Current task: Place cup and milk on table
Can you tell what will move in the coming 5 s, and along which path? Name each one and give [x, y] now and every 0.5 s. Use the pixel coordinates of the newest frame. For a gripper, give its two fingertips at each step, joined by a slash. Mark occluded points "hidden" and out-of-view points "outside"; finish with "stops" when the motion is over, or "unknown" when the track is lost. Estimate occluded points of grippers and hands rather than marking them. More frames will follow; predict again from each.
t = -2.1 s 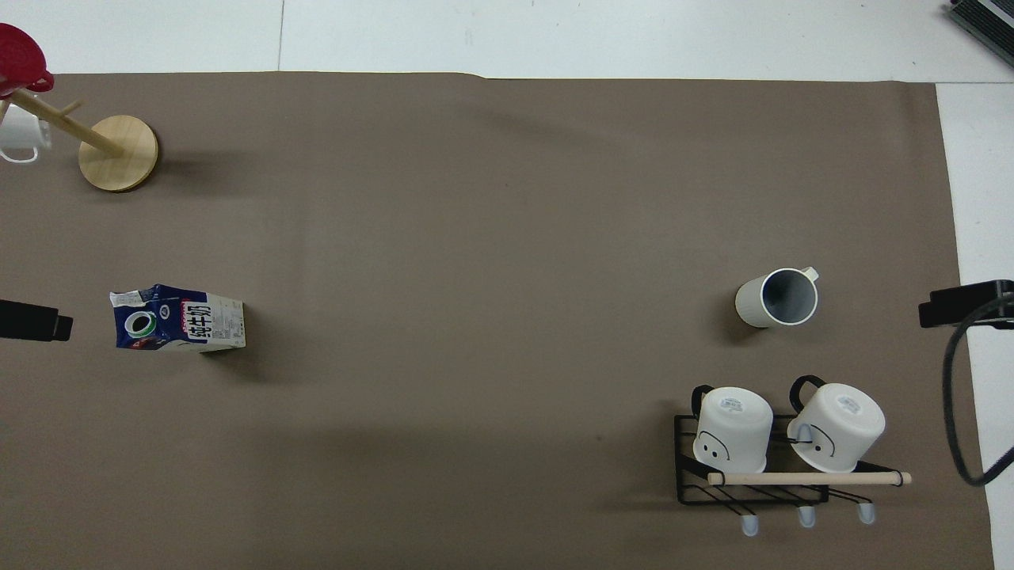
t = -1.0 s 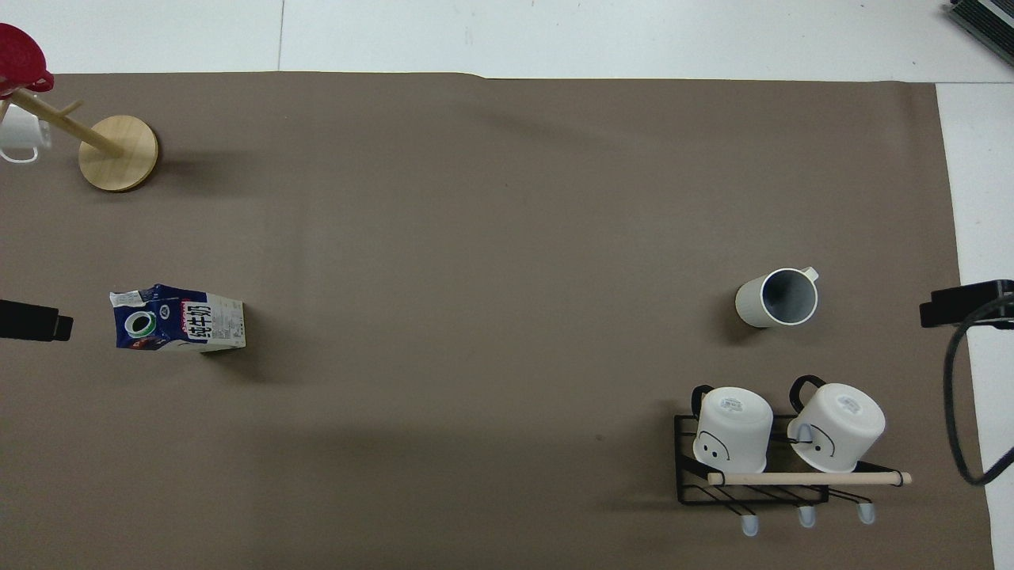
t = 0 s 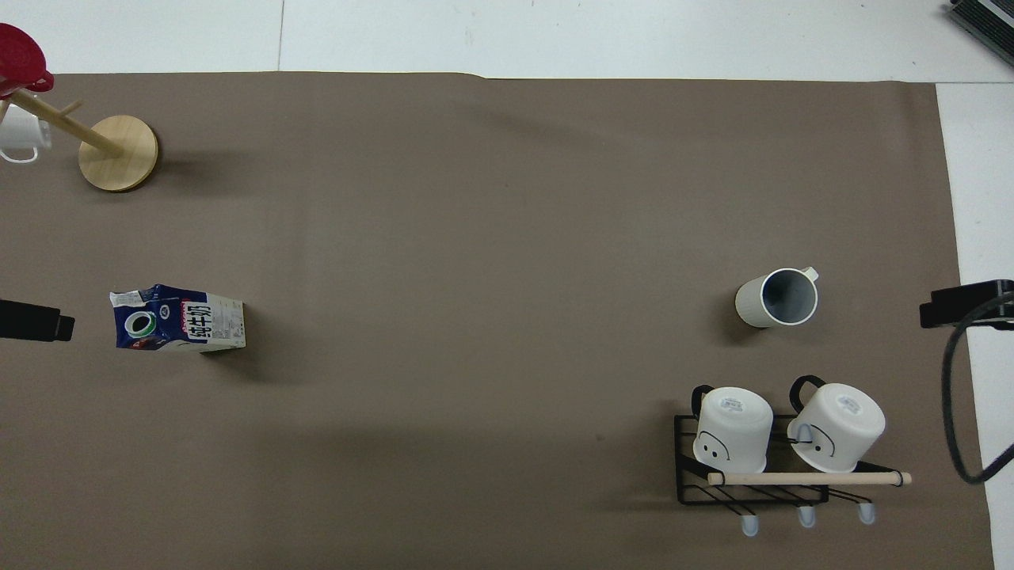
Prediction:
plain white cup: [776, 298] [776, 298] [776, 298] [776, 298] [776, 298] [776, 298] [774, 286] [751, 273] [656, 286] [610, 299] hidden
robot's left gripper: [60, 327]/outside [60, 327]/outside [60, 327]/outside [60, 326]/outside [67, 320]/outside [96, 300]/[10, 294] [119, 303]/[38, 299] [133, 302]/[56, 299] [155, 309]/[82, 306] [168, 310]/[98, 307] [180, 311]/[112, 309]
robot's right gripper: outside/[929, 316] [983, 314]/[892, 310] [873, 287]/[799, 288] [803, 280]/[741, 282] [780, 293]/[723, 297] [764, 295]/[734, 298] [753, 286]/[750, 286] [728, 259]/[725, 259] [623, 280]/[620, 279] [551, 305]/[549, 304] [502, 315]/[499, 314]

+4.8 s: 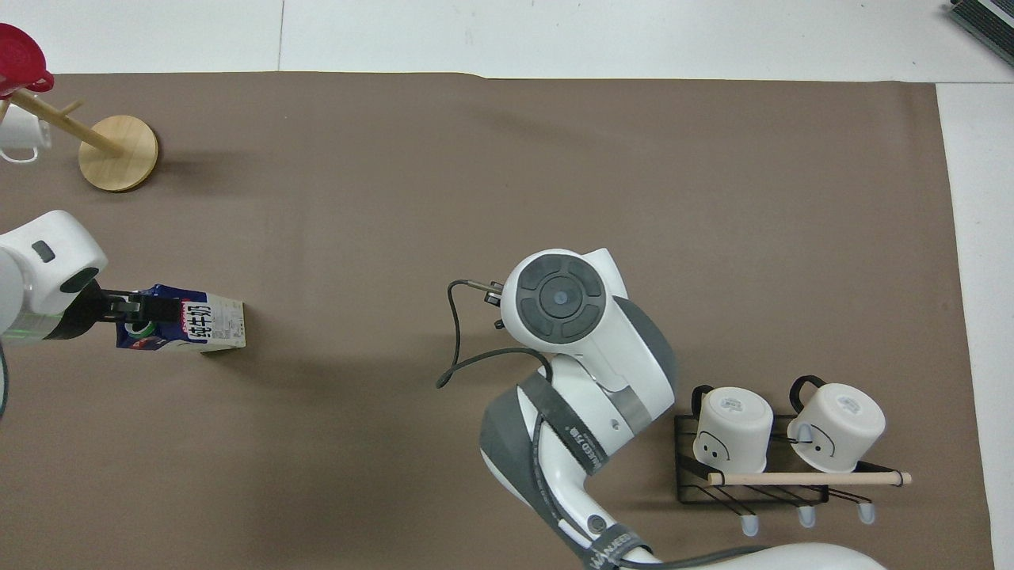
blue and white milk carton: [179, 320] [179, 320] [176, 317] [171, 309] [173, 310] [231, 312] [337, 325] [398, 328] [419, 336] stops
robot's left gripper: [173, 309]/[104, 307] [183, 313]/[120, 310] [175, 311]/[134, 309] [169, 302]/[127, 302] [170, 303]/[127, 305] [242, 299]/[197, 307] [342, 314]/[300, 324] [409, 315]/[369, 321] [436, 326]/[397, 330] [433, 328]/[394, 332] [440, 325]/[380, 333]
robot's right gripper: [518, 311]/[515, 310] [496, 314]/[494, 313] [497, 314]/[495, 312] [491, 317]/[488, 316] [508, 319]/[468, 302] [577, 292]/[513, 274] [686, 265]/[612, 256] [809, 264]/[726, 258] [885, 269]/[799, 261] [988, 275]/[894, 262] [1003, 287]/[907, 283]

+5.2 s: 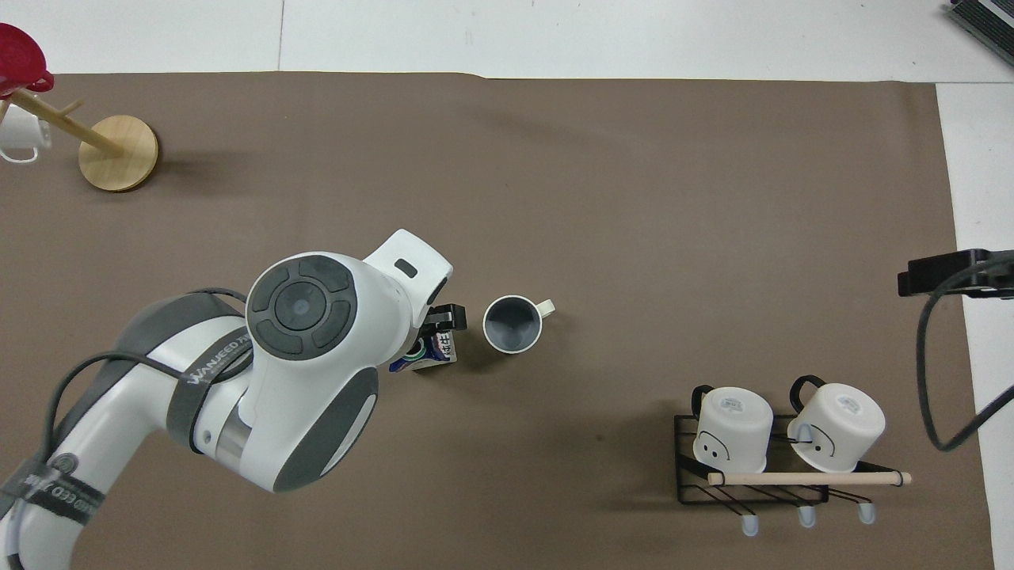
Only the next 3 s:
robot's left gripper: [439, 320]/[373, 329] [363, 299]/[285, 314] [208, 308]/[116, 318] [92, 334]/outside [65, 338]/outside [65, 338]/outside [62, 338]/outside

